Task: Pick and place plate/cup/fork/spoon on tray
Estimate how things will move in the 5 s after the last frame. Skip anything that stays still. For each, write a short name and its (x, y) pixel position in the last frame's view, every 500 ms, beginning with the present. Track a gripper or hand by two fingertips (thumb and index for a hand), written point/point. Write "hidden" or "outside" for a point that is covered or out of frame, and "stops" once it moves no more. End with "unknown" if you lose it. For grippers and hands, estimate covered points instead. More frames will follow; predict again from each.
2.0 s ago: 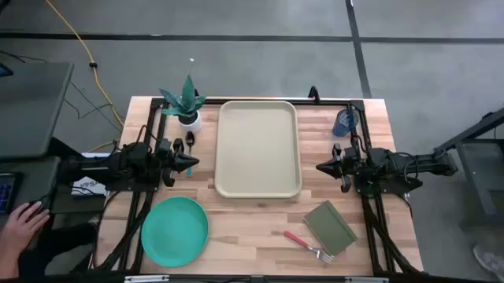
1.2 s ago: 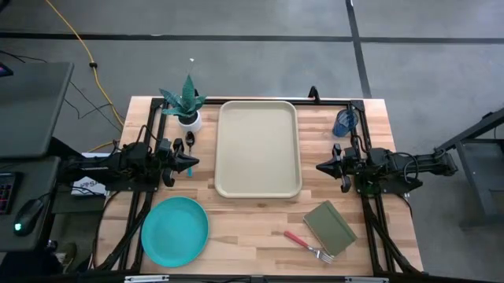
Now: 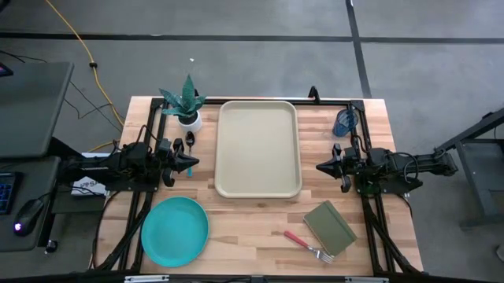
hand on the right: outside outside outside outside outside outside outside outside (387, 50)/(383, 57) outside (227, 29)/(234, 32)

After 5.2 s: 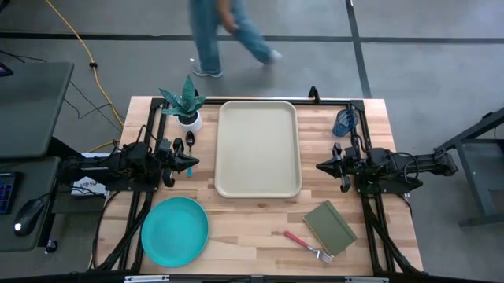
robot's left gripper: (198, 162)/(198, 162) (198, 162)/(198, 162) (198, 161)/(198, 161) (208, 154)/(208, 154) (230, 159)/(230, 159) (239, 169)/(239, 169) (236, 164)/(236, 164) (240, 160)/(240, 160) (240, 164)/(240, 164) (248, 176)/(248, 176) (251, 178)/(251, 178)
robot's right gripper: (316, 165)/(316, 165) (339, 126)/(339, 126) (306, 146)/(306, 146) (290, 167)/(290, 167) (288, 180)/(288, 180) (282, 187)/(282, 187) (268, 195)/(268, 195) (265, 201)/(265, 201) (275, 205)/(275, 205) (288, 205)/(288, 205) (306, 189)/(306, 189)

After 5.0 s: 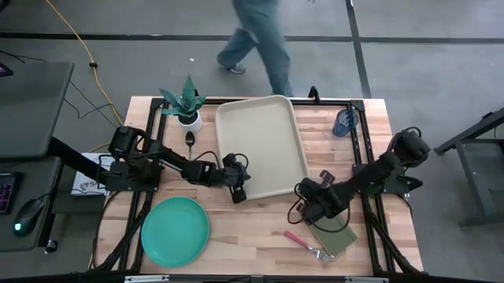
beige tray: (261, 147) (261, 153) (261, 153) (261, 153) (263, 158) (265, 166) (267, 176) (269, 180) (269, 180) (269, 177) (269, 171)
hand on the left: outside (383, 32)/(374, 40) (419, 92)/(415, 99) (465, 168)/(463, 179) outside outside outside outside outside outside outside
robot's left gripper: (251, 178)/(251, 178) (247, 161)/(247, 161) (241, 151)/(241, 151) (240, 148)/(240, 148) (235, 158)/(235, 158) (235, 172)/(235, 172) (239, 189)/(239, 189) (248, 184)/(248, 184) (243, 161)/(243, 161) stops
robot's right gripper: (306, 189)/(306, 189) (296, 190)/(296, 190) (275, 181)/(275, 181) (265, 193)/(265, 193) (273, 199)/(273, 199) (291, 196)/(291, 196) (302, 168)/(302, 168) (295, 157)/(295, 157) (292, 204)/(292, 204) (300, 200)/(300, 200) (304, 182)/(304, 182)

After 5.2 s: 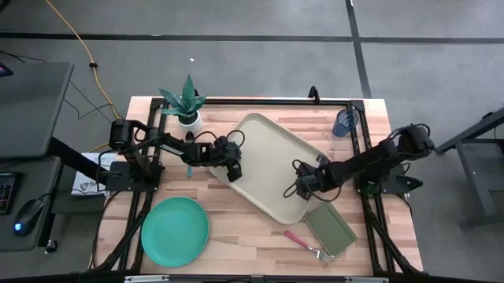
beige tray: (269, 168) (274, 175) (276, 180) (275, 178) (273, 171) (272, 165) stops
green folded napkin: (331, 228) (336, 230) (340, 233) stops
robot's left gripper: (239, 161)/(239, 161) (242, 173)/(242, 173) (243, 173)/(243, 173) (243, 170)/(243, 170) (244, 174)/(244, 174) (244, 181)/(244, 181) (243, 174)/(243, 174) (243, 172)/(243, 172) (243, 161)/(243, 161) (225, 145)/(225, 145) (224, 145)/(224, 145)
robot's right gripper: (304, 175)/(304, 175) (299, 159)/(299, 159) (295, 170)/(295, 170) (308, 204)/(308, 204) (312, 189)/(312, 189) (310, 166)/(310, 166) (308, 171)/(308, 171) (309, 173)/(309, 173) (304, 167)/(304, 167) (313, 135)/(313, 135) (328, 111)/(339, 106)

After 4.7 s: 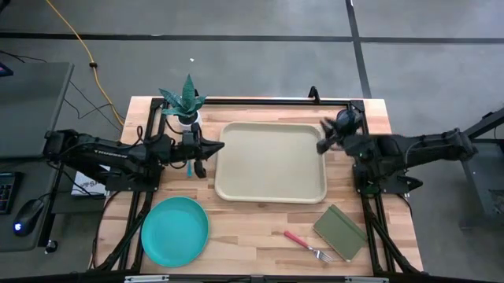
blue translucent cup: (345, 123) (345, 123) (345, 123) (345, 123) hidden hidden hidden hidden hidden (309, 138) (309, 138)
robot's right gripper: (320, 121)/(324, 118) (332, 119)/(345, 113) (335, 130)/(347, 124) (334, 131)/(345, 125) (337, 130)/(343, 126) (337, 126)/(337, 126) (313, 124)/(313, 124) (306, 150)/(306, 150) (303, 147)/(303, 147) stops

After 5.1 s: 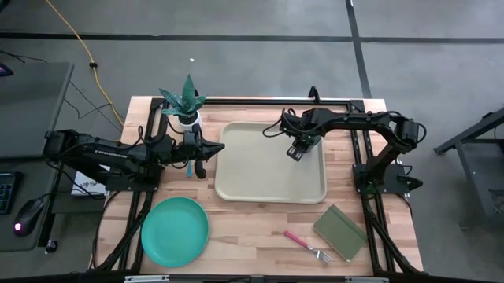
robot's left gripper: (225, 146)/(225, 146) (225, 147)/(225, 147) (225, 147)/(225, 147) (225, 147)/(225, 147) (225, 147)/(225, 147) (225, 170)/(224, 178) (208, 204)/(203, 215) (204, 205)/(199, 216) (202, 207)/(196, 217) (204, 204)/(199, 213) (201, 208)/(201, 209)
robot's right gripper: (300, 147)/(303, 142) (301, 142)/(309, 132) (313, 145)/(321, 134) (304, 148)/(306, 134) stops

